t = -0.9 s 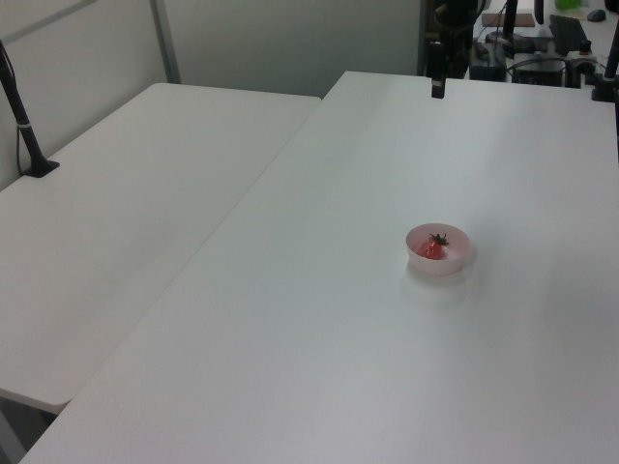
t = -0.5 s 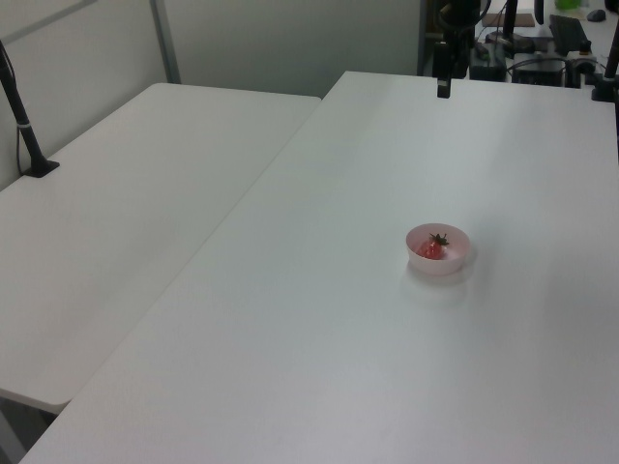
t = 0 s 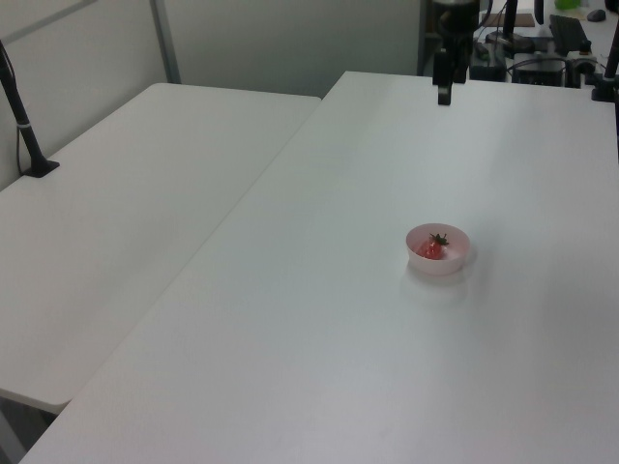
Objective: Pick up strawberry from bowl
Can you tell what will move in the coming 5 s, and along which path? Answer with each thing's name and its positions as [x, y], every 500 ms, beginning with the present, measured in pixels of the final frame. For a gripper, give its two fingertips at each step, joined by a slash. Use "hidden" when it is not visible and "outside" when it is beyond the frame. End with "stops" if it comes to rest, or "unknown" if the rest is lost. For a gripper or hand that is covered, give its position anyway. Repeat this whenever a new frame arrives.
red strawberry: [434, 248] [434, 248] [434, 248] [434, 249] [438, 250] [444, 247] [444, 242] [447, 213] [471, 174] [485, 164] [486, 170]
gripper: [458, 86]/[444, 106] [445, 173]/[438, 198] [446, 215]/[443, 239] [443, 234]/[441, 258] [438, 242]/[436, 267] [437, 248]/[436, 262] [437, 243]/[435, 256] [436, 212]/[433, 223] [457, 154]/[454, 163] [484, 164]/[481, 175] [479, 139]/[471, 162]

